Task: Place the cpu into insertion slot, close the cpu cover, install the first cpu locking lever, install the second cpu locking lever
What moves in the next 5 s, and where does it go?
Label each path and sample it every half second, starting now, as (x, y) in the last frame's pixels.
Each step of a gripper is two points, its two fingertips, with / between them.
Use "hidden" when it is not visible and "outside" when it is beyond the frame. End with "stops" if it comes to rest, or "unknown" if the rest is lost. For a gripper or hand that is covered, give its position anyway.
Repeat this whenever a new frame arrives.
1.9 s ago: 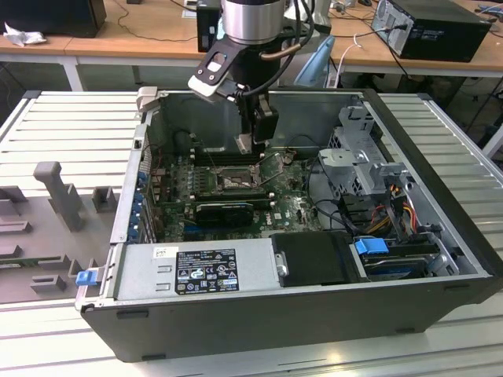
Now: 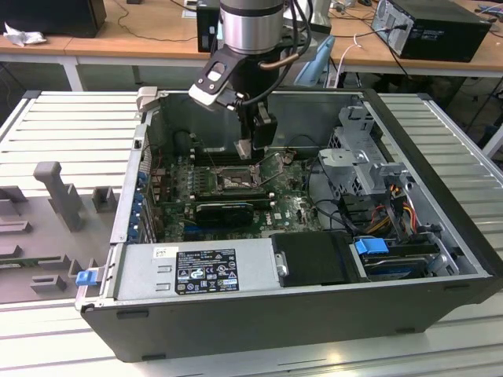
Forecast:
gripper: (256, 157)/(248, 141) (255, 159)/(248, 143) (255, 161)/(248, 144) (254, 161)/(248, 145) (254, 162)/(248, 145) (254, 162)/(249, 146) (254, 163)/(249, 146) (253, 163)/(249, 147) stops

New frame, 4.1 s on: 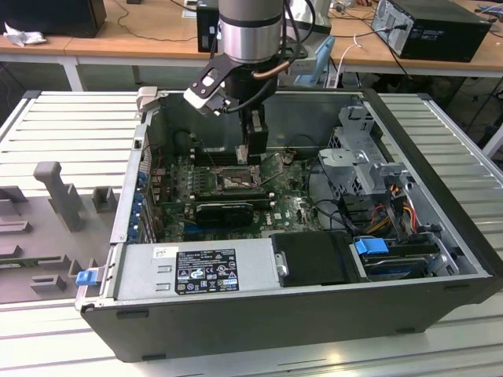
silver CPU chip: (248, 155) (248, 156) (248, 157) (248, 159) (247, 160) (245, 162) (243, 164) (242, 168) stops
gripper: (253, 164)/(250, 147) (253, 165)/(250, 148) (252, 167)/(250, 151) (252, 169)/(250, 152) (251, 170)/(248, 153) (248, 172)/(246, 155) (247, 173)/(243, 157) (246, 177)/(242, 160) stops

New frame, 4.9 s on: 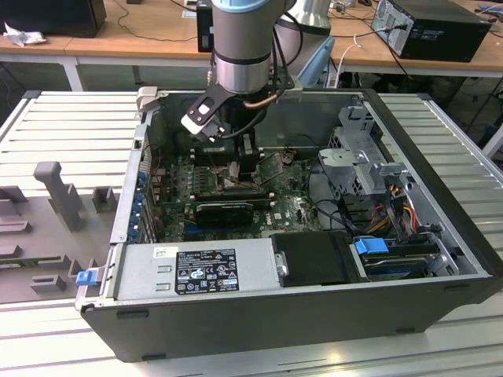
gripper: (244, 180)/(241, 164) (243, 181)/(241, 165) (244, 182)/(241, 165) (245, 182)/(242, 165) (245, 182)/(242, 165) (243, 182)/(241, 166) (240, 182)/(238, 166) (238, 183)/(236, 167) (237, 186)/(236, 171) stops

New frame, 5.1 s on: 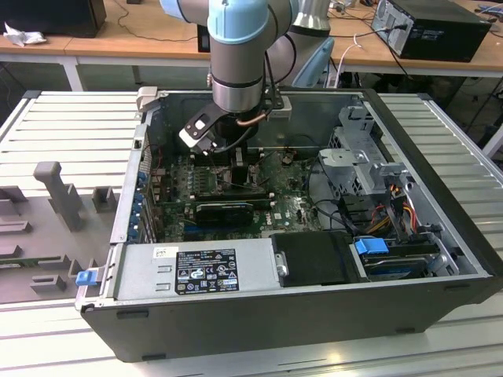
gripper: (237, 188)/(235, 172) (237, 188)/(235, 169) (237, 186)/(235, 168) (237, 183)/(236, 171) (236, 177)/(236, 176) (236, 176)/(236, 176) (237, 175)/(237, 174) stops

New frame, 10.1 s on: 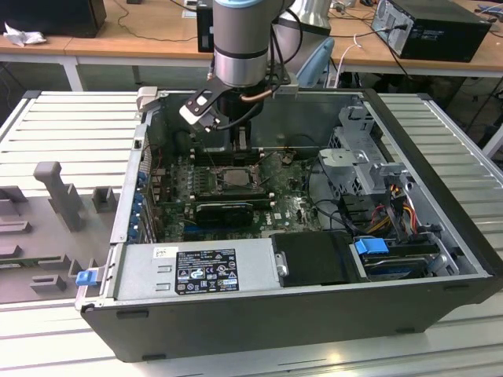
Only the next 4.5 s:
gripper: (239, 166)/(239, 165) (239, 165)/(239, 165) (239, 164)/(239, 164) (241, 164)/(241, 164) (242, 162)/(242, 162) (244, 161)/(244, 161) (248, 160)/(248, 160) (248, 157)/(248, 157) stops

